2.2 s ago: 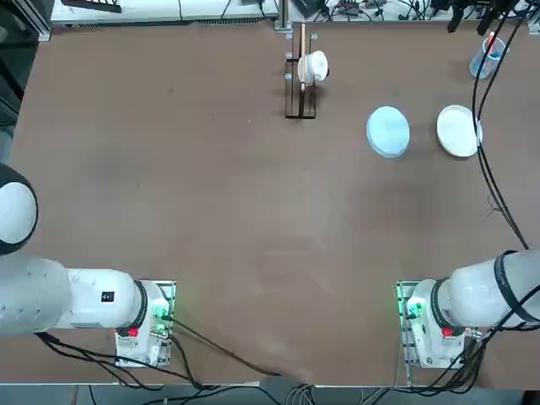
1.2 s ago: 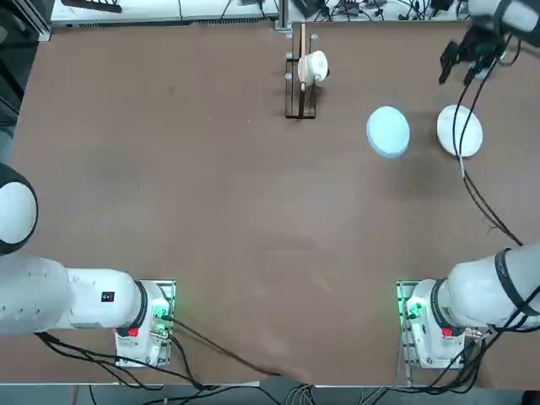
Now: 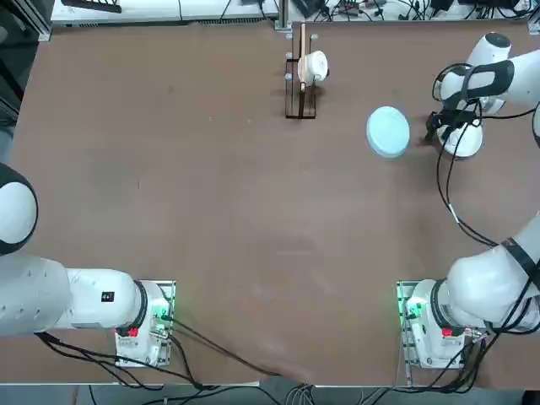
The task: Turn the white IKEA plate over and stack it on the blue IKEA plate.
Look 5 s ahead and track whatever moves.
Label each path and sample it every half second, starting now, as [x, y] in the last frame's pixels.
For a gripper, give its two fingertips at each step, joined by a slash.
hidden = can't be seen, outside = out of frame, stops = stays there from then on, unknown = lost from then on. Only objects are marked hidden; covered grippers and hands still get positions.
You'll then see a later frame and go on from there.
white plate: [459, 131] [460, 132] [459, 129] [455, 113] [436, 87] [399, 75] [376, 78] [369, 102] [370, 111] [375, 112] [381, 113]
right gripper: [427, 140]/[444, 141] [431, 139]/[440, 138] [436, 132]/[441, 131] [437, 111]/[442, 109] [423, 76]/[428, 75] [397, 55]/[400, 57] [382, 60]/[385, 64] [379, 89]/[381, 94] [381, 103]/[383, 106] [389, 105]/[391, 109] [397, 108]/[398, 112]

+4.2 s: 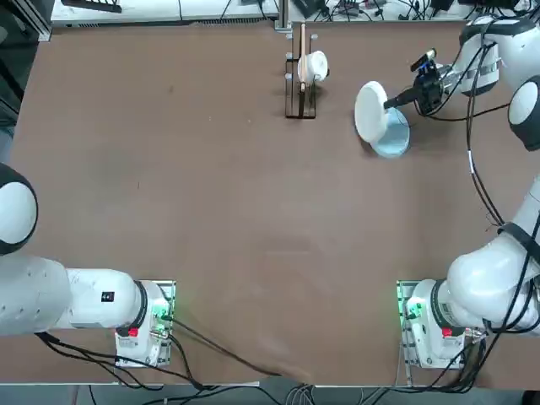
white plate: [371, 111] [379, 112] [381, 114] [384, 116] [389, 120] [391, 121] [395, 121] [398, 126] stops
light blue plate: [388, 132] [388, 132] [388, 132] [390, 131] [392, 131] [393, 131] [396, 131] stops
right gripper: [384, 104]/[386, 107] [394, 106]/[396, 111] [397, 109]/[398, 113] [400, 112]/[402, 116] [407, 115]/[408, 119] [412, 113]/[414, 119] [421, 112]/[427, 116] [437, 113]/[445, 118] [459, 95]/[463, 101] [457, 74]/[466, 75] [431, 63]/[451, 61]

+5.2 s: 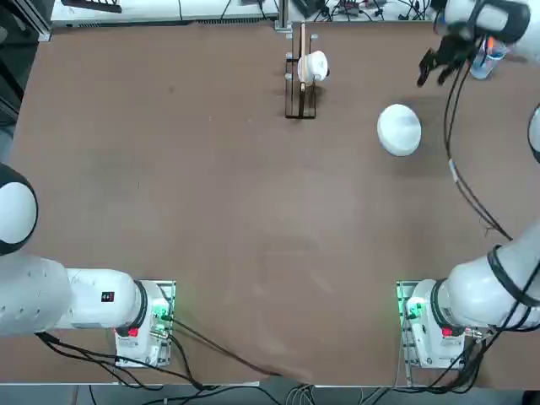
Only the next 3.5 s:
right gripper: [419, 85]/[440, 84] [407, 117]/[427, 116] [399, 131]/[417, 130] [394, 133]/[413, 132] [405, 93]/[426, 93] [426, 40]/[451, 41] outside outside

